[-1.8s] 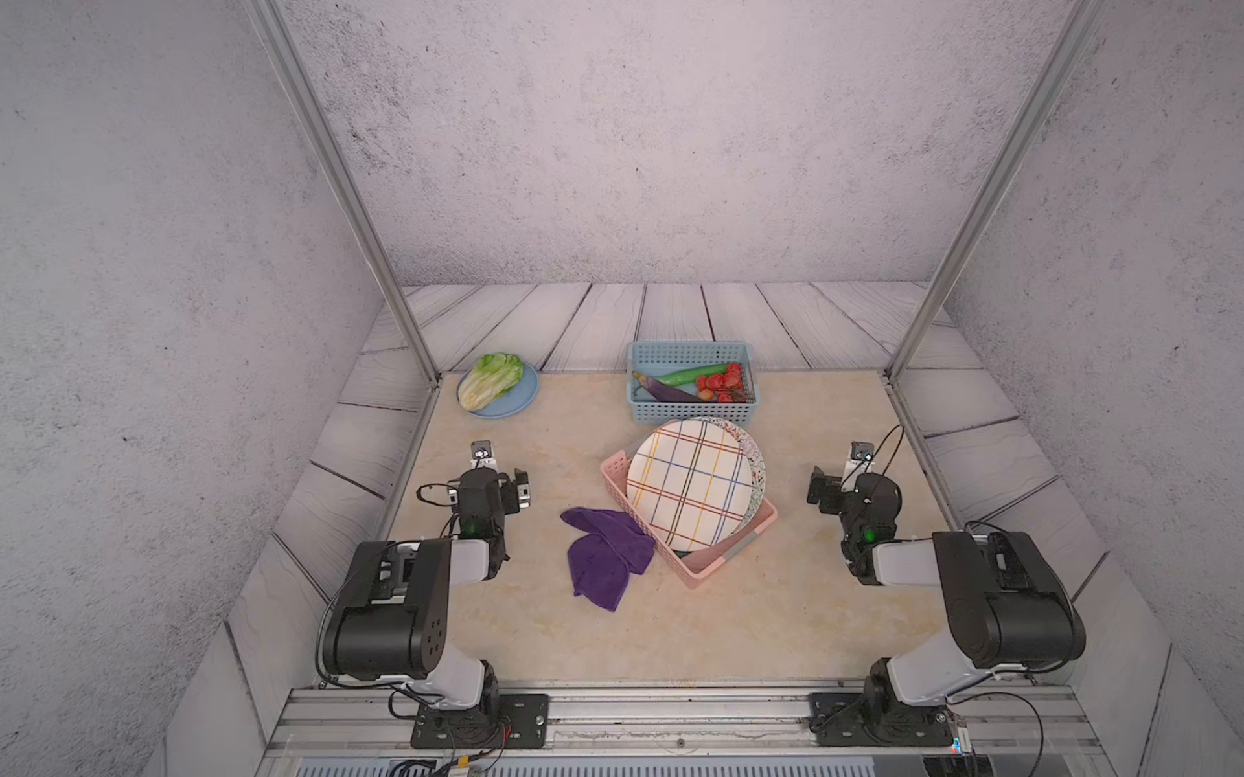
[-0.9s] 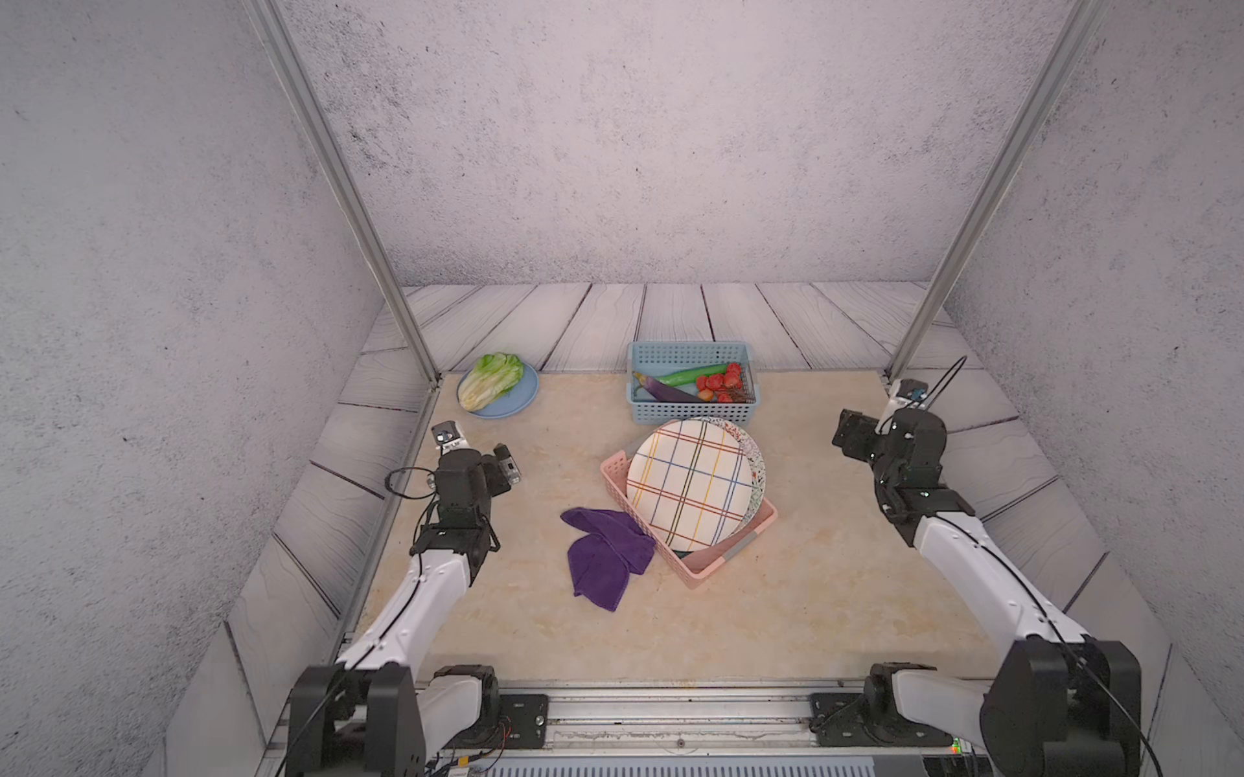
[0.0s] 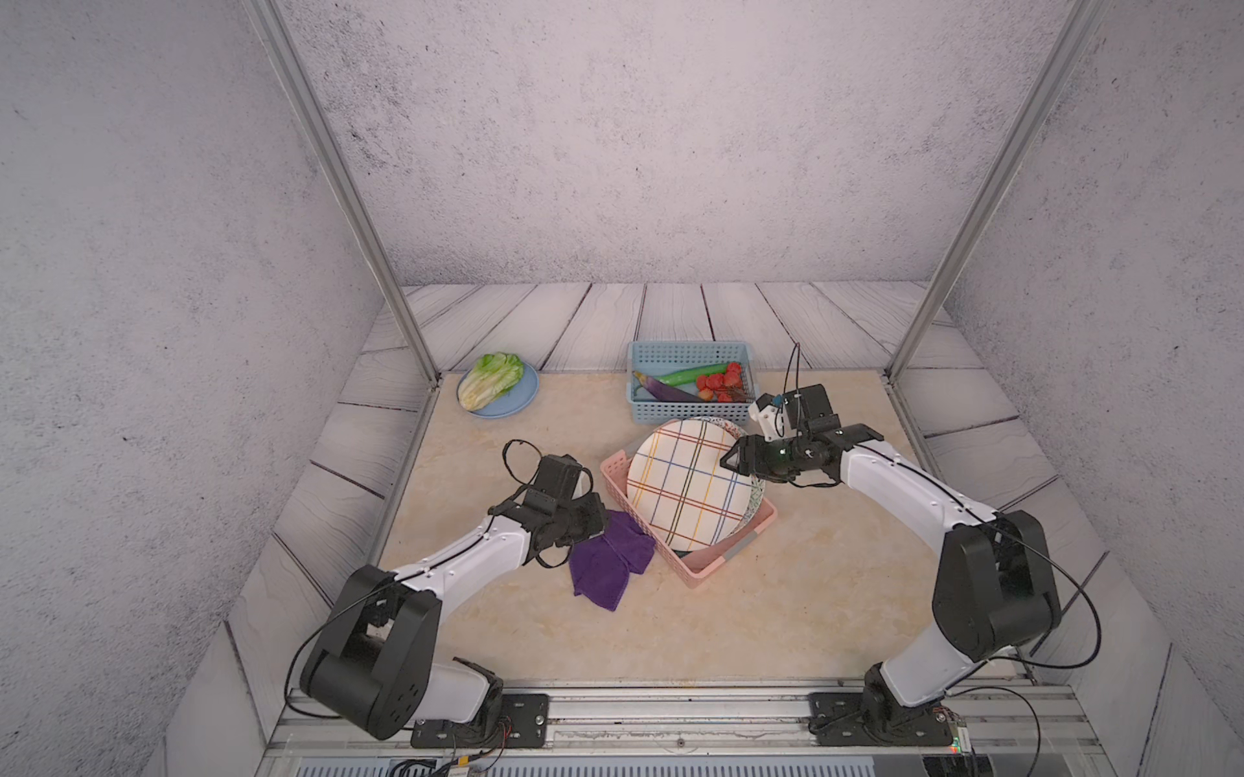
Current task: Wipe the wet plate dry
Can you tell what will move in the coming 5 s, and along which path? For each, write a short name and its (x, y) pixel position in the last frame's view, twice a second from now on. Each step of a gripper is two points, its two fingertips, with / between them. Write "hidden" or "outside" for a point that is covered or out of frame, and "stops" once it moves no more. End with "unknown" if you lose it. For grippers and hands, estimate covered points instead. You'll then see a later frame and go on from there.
white plaid round plate: (692, 484) (686, 484) (688, 480) (717, 455) (717, 484) (706, 485) (697, 467) (679, 481) (654, 509) (643, 524) (671, 493)
purple cloth: (606, 554) (606, 554) (606, 556) (608, 559) (599, 554) (649, 536) (659, 506) (618, 484) (638, 469) (657, 460) (641, 464)
robot's left gripper: (603, 521)/(611, 518) (628, 516)/(635, 514) (597, 528)/(609, 526) (584, 553)/(628, 554) (601, 541)/(604, 541) (644, 520)/(648, 521) (687, 504)/(692, 505) (640, 484)/(645, 484) (656, 475)/(661, 476) (664, 452)/(668, 453) (629, 470)/(633, 470)
robot's right gripper: (720, 464)/(742, 469) (708, 472)/(723, 477) (712, 475)/(714, 475) (748, 459)/(749, 459) (747, 487)/(749, 488) (730, 493)/(731, 493) (724, 473)/(725, 474) (706, 488)/(707, 489) (696, 512)/(697, 512) (679, 514)/(681, 514) (707, 499)/(708, 500)

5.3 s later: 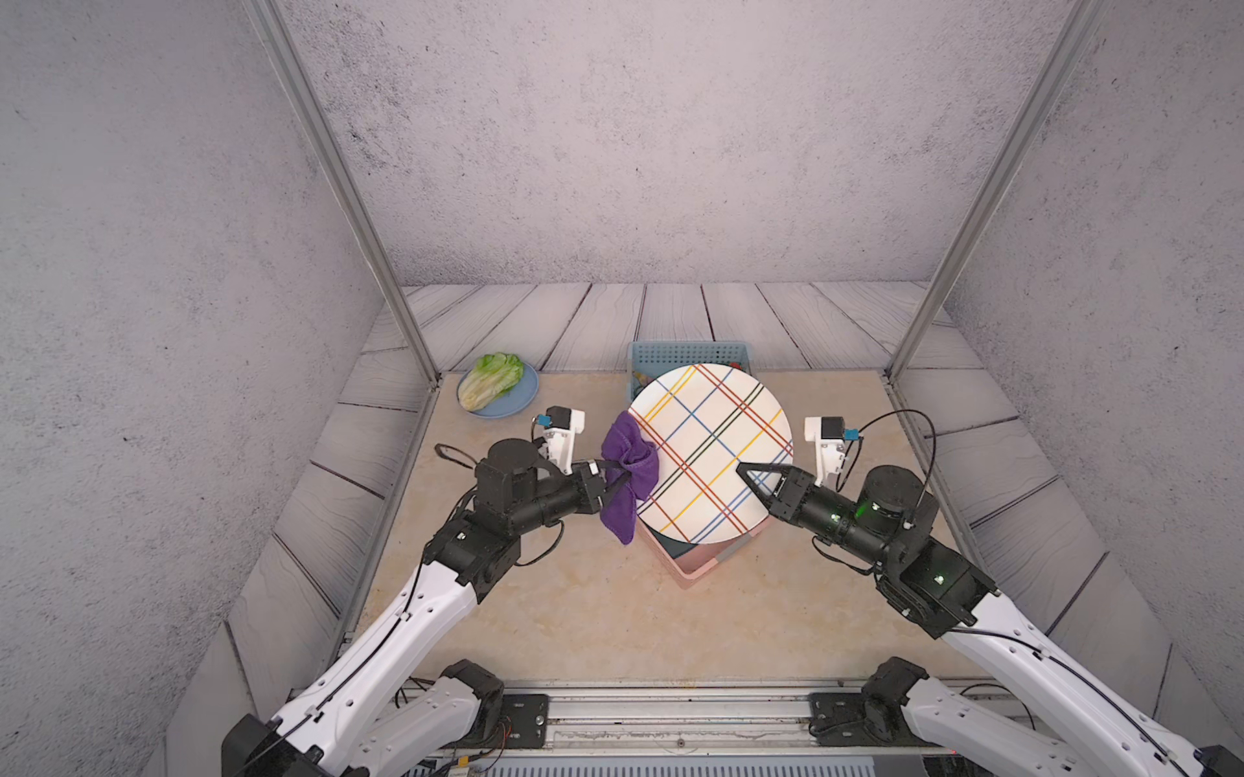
white plaid round plate: (707, 453) (726, 403) (694, 363) (708, 331) (685, 375) (661, 420) (656, 443) (677, 434) (699, 425) (727, 397) (745, 365)
purple cloth: (626, 472) (581, 425) hidden (635, 383) (643, 407) (652, 430) (652, 447) (640, 452) (629, 456) (611, 434) (597, 393)
robot's left gripper: (625, 466)/(629, 466) (602, 374)/(600, 371) (675, 382)/(671, 379) (669, 327)/(664, 324) (669, 420)/(667, 418) (632, 409)/(637, 409) (675, 454)/(680, 456) (677, 432)/(682, 435) (624, 437)/(629, 437) (722, 481)/(726, 483) (601, 380)/(603, 378)
robot's right gripper: (739, 466)/(740, 467) (774, 423)/(773, 423) (729, 390)/(728, 391) (744, 370)/(742, 371) (762, 333)/(761, 334) (722, 394)/(723, 395) (695, 451)/(696, 451) (672, 487)/(673, 488) (701, 471)/(702, 472) (746, 424)/(747, 425) (791, 382)/(790, 383)

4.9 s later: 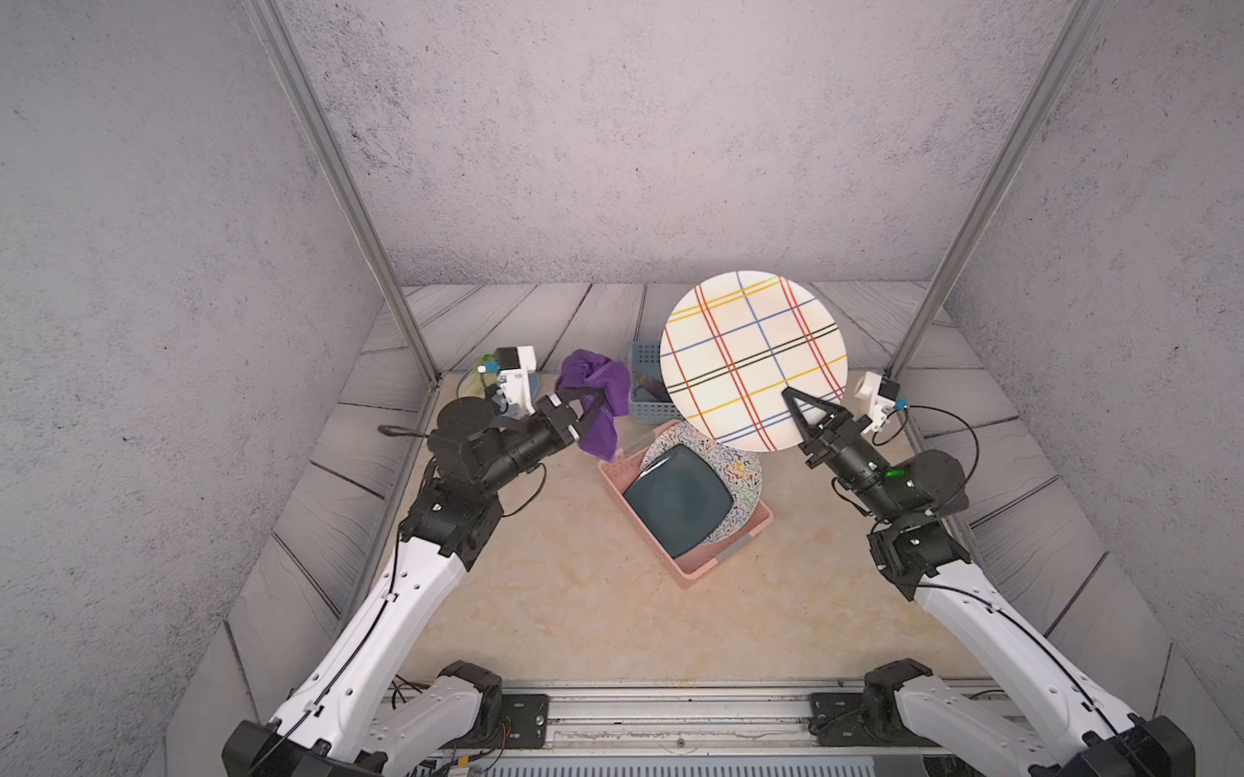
white plaid round plate: (754, 361) (687, 390) (679, 373) (684, 348) (683, 344) (649, 408) (632, 457) (595, 511) (551, 563) (533, 564) (540, 573)
purple cloth: (593, 398) (627, 359) hidden hidden (634, 441) (644, 435) (652, 428) (594, 441) (511, 464) (530, 490) (552, 491)
robot's left gripper: (606, 393)/(608, 391) (643, 335)/(640, 332) (676, 352)/(672, 349) (712, 381)/(708, 379) (623, 410)/(626, 410) (670, 449)/(675, 451) (609, 402)/(614, 403) (633, 434)/(638, 435) (519, 461)/(525, 461) (533, 480)/(538, 480) (552, 482)/(557, 482)
robot's right gripper: (783, 392)/(781, 393) (742, 407)/(740, 407) (770, 340)/(767, 340) (734, 354)/(731, 354) (712, 377)/(712, 378) (685, 416)/(686, 417) (655, 465)/(656, 465) (664, 468)/(665, 468) (580, 555)/(582, 555) (565, 554)/(576, 554) (600, 583)/(629, 574)

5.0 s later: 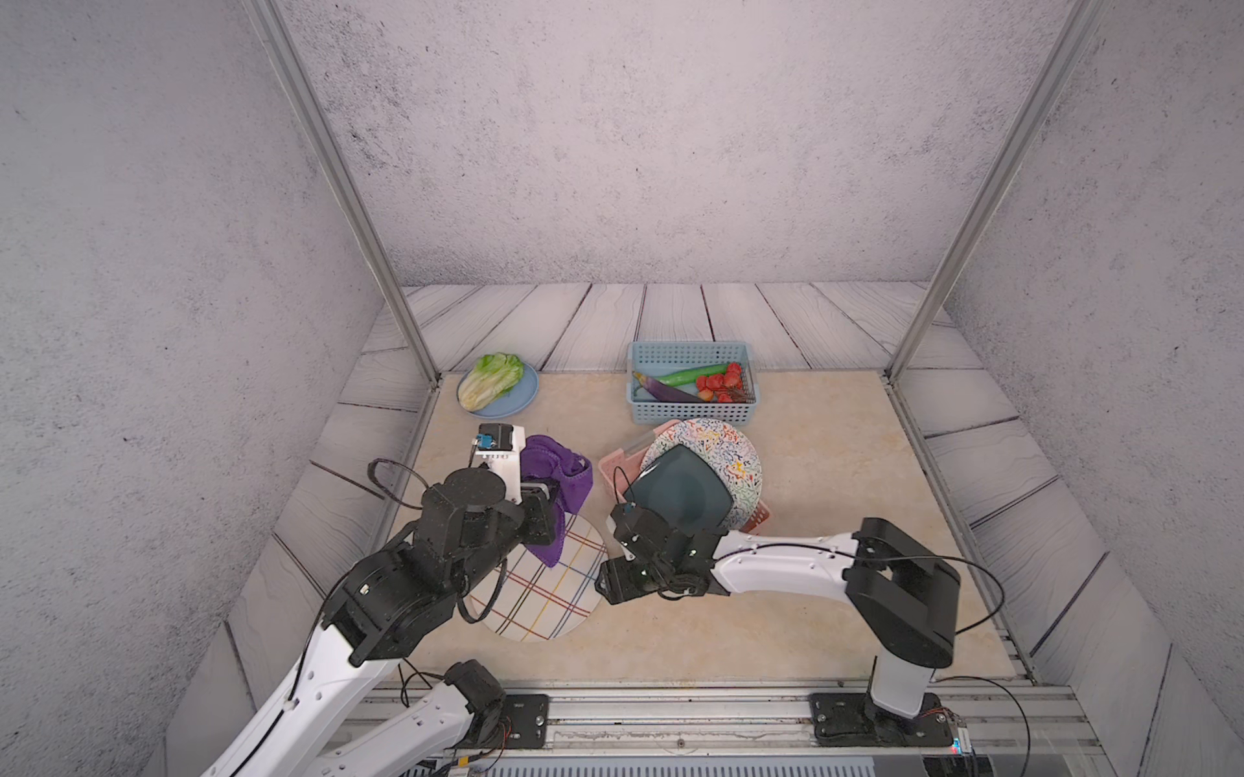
dark teal square plate: (678, 499) (679, 499) (680, 499) (680, 486) (679, 473) (675, 471) (660, 513) (662, 522) (690, 482) (679, 434) (679, 382)
purple cloth: (550, 490) (581, 511) (614, 538) (639, 528) (664, 517) (684, 503) (682, 475) (657, 451) (599, 433) (616, 379) hidden
robot's left gripper: (550, 481)/(556, 481) (598, 507)/(602, 507) (619, 522)/(624, 522) (627, 527)/(631, 527) (623, 484)/(627, 484) (677, 486)/(682, 486) (629, 442)/(633, 441) (669, 467)/(674, 468) (616, 438)/(619, 437) (645, 364)/(643, 361) (675, 378)/(671, 376)
robot's right gripper: (597, 584)/(626, 575) (728, 471)/(749, 473) (708, 491)/(729, 493) (697, 497)/(699, 498) (705, 481)/(706, 482) (706, 477)/(707, 478) (676, 520)/(677, 520) (694, 520)/(695, 521) (721, 486)/(722, 487) (718, 429)/(718, 430) (750, 353)/(748, 354)

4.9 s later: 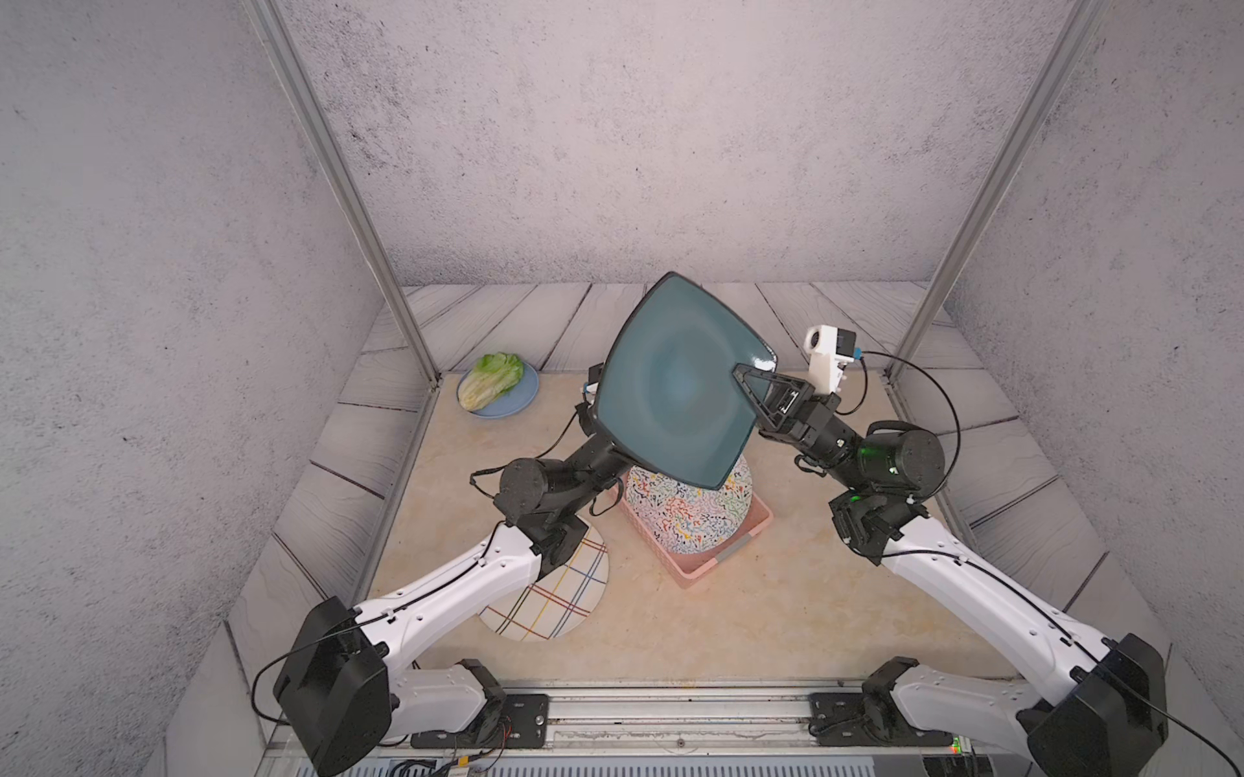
dark teal square plate: (682, 381) (667, 388) (690, 375) (669, 431) (636, 455) (673, 421) (682, 389) (666, 373) (700, 348) (643, 470) (560, 551)
purple cloth: hidden hidden (587, 435) (653, 456) (593, 427) (580, 404) (571, 390) hidden (633, 409) (550, 437) (541, 464)
robot's left gripper: (686, 385)/(682, 382) (667, 374)/(663, 372) (604, 419)/(604, 419) (661, 455)/(666, 457) (604, 422)/(608, 422) (583, 425)/(586, 423) (612, 375)/(609, 371) (623, 372)/(619, 369) (664, 399)/(660, 397) (526, 421)/(530, 422) (553, 461)/(559, 462)
robot's right gripper: (737, 367)/(735, 367) (722, 373)/(720, 373) (733, 369)/(733, 371) (703, 412)/(704, 413) (681, 436)/(682, 436) (723, 432)/(723, 433) (723, 386)/(722, 387) (730, 349)/(728, 350) (742, 336)/(740, 337) (700, 443)/(700, 445) (579, 531)/(581, 531)

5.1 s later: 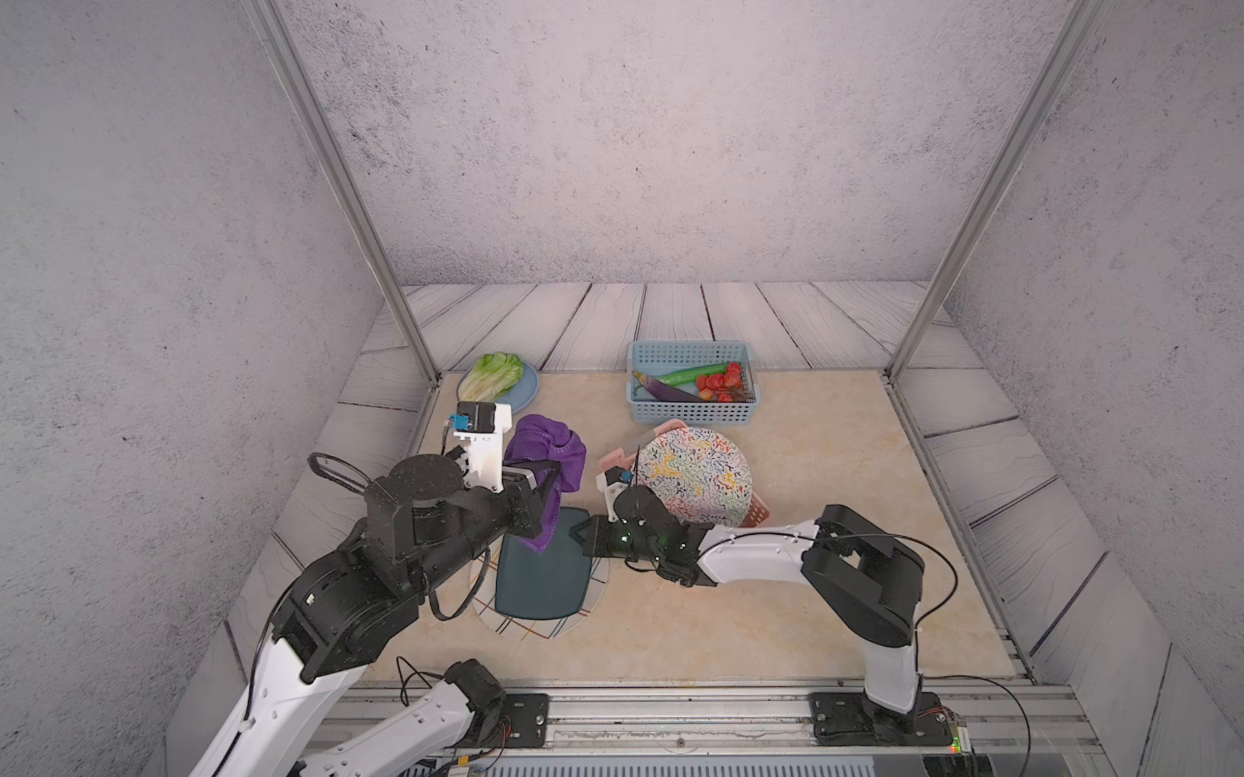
multicolored speckled round plate: (690, 490) (690, 490) (690, 490) (690, 490) (689, 487) (686, 482) (690, 478) (678, 462) (670, 448) (630, 488) (630, 484)
purple cloth: (544, 470) (552, 478) (556, 480) (573, 496) (591, 518) (604, 534) (601, 505) (636, 484) (632, 469) (619, 438) (682, 447)
robot's left gripper: (552, 462)/(558, 463) (558, 470)/(563, 471) (560, 468)/(566, 468) (579, 486)/(584, 487) (602, 509)/(606, 509) (623, 527)/(628, 527) (612, 496)/(616, 496) (649, 481)/(654, 481) (672, 468)/(676, 468) (625, 442)/(629, 441) (682, 454)/(687, 456)
robot's right gripper: (570, 530)/(572, 531) (573, 544)/(583, 544) (592, 553)/(612, 548) (760, 448)/(779, 455) (731, 462)/(742, 465) (713, 452)/(722, 456) (715, 465)/(717, 466) (702, 459)/(703, 460) (698, 444)/(699, 445) (659, 486)/(660, 487) (673, 473)/(673, 474)

